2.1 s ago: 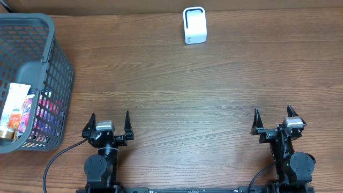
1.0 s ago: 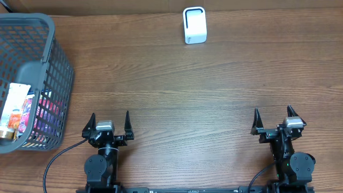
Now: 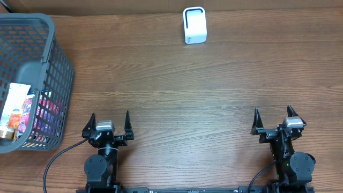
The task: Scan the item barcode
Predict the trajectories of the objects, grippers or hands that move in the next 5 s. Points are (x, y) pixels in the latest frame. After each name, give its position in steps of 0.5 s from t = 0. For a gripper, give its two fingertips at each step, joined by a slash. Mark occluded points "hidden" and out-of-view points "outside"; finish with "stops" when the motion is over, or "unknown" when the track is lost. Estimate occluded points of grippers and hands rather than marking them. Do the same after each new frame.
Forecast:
robot's left gripper: (96, 115)/(125, 112) (97, 113)/(126, 112) (118, 108)/(146, 128) (95, 87)/(132, 100) (52, 59)/(89, 52) outside outside (2, 115)/(23, 92) (19, 121)/(35, 105) (17, 122)/(37, 104) (3, 123)/(25, 101)

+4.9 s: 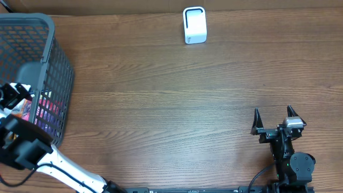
pink and purple Carefree pack: (40, 116) (40, 116) (40, 117) (40, 117) (41, 118) (37, 113) (21, 74) (43, 34) (101, 53) (166, 85) (186, 102)
robot's left gripper: (10, 124)/(32, 103) outside/(9, 100) (3, 122)/(22, 99) (22, 129)/(42, 110) (30, 125)/(39, 116) (32, 118)/(32, 118) (4, 74)/(4, 74) outside (127, 39)/(127, 39) (179, 80)/(179, 80) (165, 89)/(185, 85)

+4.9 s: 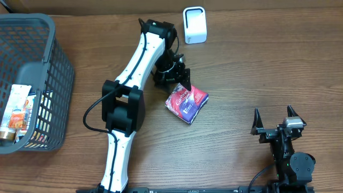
robot's left gripper: (169, 92)/(187, 89) (137, 57)/(162, 51) (3, 74)/(33, 49) outside outside/(7, 99) (12, 115)/(21, 101) (12, 115)/(27, 98) (16, 117)/(28, 101) (23, 120)/(32, 109) (26, 120)/(26, 120) (1, 98)/(1, 98)

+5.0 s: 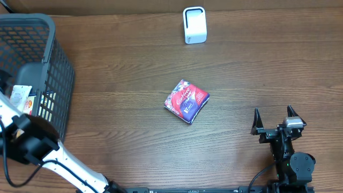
pink and purple Carefree pack: (186, 102) (186, 102) (186, 102) (186, 102) (199, 103) (211, 104) stops
small orange packet: hidden (10, 66) (98, 61) (148, 82) (171, 101) (183, 103) (182, 99) stops
robot's left gripper: (1, 98)/(1, 98) (10, 54)/(11, 54) (116, 42)/(116, 42) (159, 81)/(159, 81) (176, 98)/(176, 98) (189, 97)/(189, 96) (159, 70)/(183, 65) (83, 45)/(108, 36) outside outside/(10, 84) (13, 113)/(31, 92)

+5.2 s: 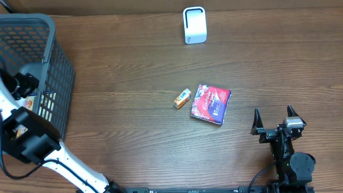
yellow snack bag: (36, 120) (36, 120) (36, 120) (36, 119) (35, 112) (36, 105) (46, 108) (48, 109) (47, 109) (46, 110) (44, 109)
robot's left gripper: (24, 112)/(43, 93) (36, 122)/(56, 107) (37, 123)/(52, 113) (38, 122)/(48, 115) (46, 119)/(46, 119) (15, 75)/(15, 75) (9, 79)/(26, 63) (32, 99)/(50, 82) (42, 111)/(62, 96) (48, 109)/(59, 101) (53, 107)/(53, 107)

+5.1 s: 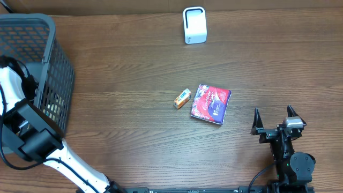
yellow snack bag: (44, 109) (18, 71) (31, 41) (94, 49) (154, 70) (158, 96) stops
robot's left gripper: (52, 106)/(52, 106) (19, 61)/(19, 61) (16, 24)/(16, 24) (123, 38)/(123, 38) (165, 70)/(165, 70) (154, 81)/(175, 80) (161, 69)/(173, 69) (93, 40)/(116, 35) outside/(5, 19) outside/(13, 58) outside/(19, 83)

